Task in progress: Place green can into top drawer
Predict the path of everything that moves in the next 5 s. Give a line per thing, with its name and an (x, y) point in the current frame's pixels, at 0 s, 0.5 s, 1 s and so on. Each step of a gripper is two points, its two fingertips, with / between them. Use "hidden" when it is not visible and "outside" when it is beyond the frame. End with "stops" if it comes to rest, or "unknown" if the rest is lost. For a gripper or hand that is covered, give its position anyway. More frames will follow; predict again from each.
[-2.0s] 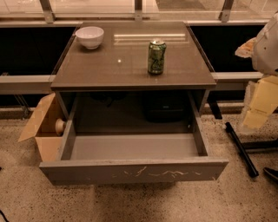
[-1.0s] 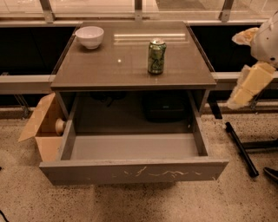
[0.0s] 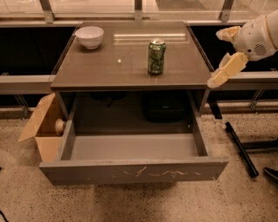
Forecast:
green soda can: (156, 57) (156, 57) (156, 57) (156, 57) (156, 57) (156, 57) (156, 57) (156, 57) (156, 54) (157, 51) (159, 45)
gripper with yellow padded fingers: (210, 85)/(217, 34) (202, 78)/(214, 31) (191, 67)/(208, 28) (181, 60)/(200, 27) (171, 57)/(191, 28) (161, 55)/(182, 28) (156, 55)/(176, 29) (152, 54)/(169, 31) (151, 50)/(159, 36) (151, 46)/(157, 35) (154, 41)/(159, 28)

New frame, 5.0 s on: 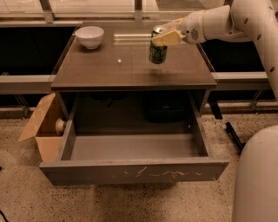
green soda can: (159, 45) (156, 46) (153, 46) (142, 62) (135, 77) (134, 82) (135, 93) (140, 107) (142, 120) (141, 122) (140, 127)
gripper with yellow padded fingers: (154, 41)/(159, 28) (151, 42)/(156, 28) (149, 43)/(153, 29) (138, 60)/(142, 43) (130, 75)/(135, 57) (129, 80)/(134, 63) (130, 91)/(134, 74) (134, 105)/(139, 89) (136, 118)/(142, 103) (135, 122)/(140, 106) (134, 127)/(138, 111)

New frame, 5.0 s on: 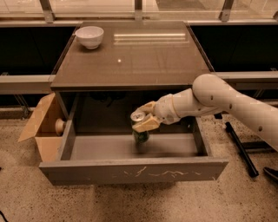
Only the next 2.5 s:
gripper with yellow padded fingers: (134, 127)/(138, 111) (134, 131)/(137, 113) (134, 132)/(137, 115) (135, 134)/(139, 114) (138, 139)/(142, 110) (139, 142)/(144, 107)

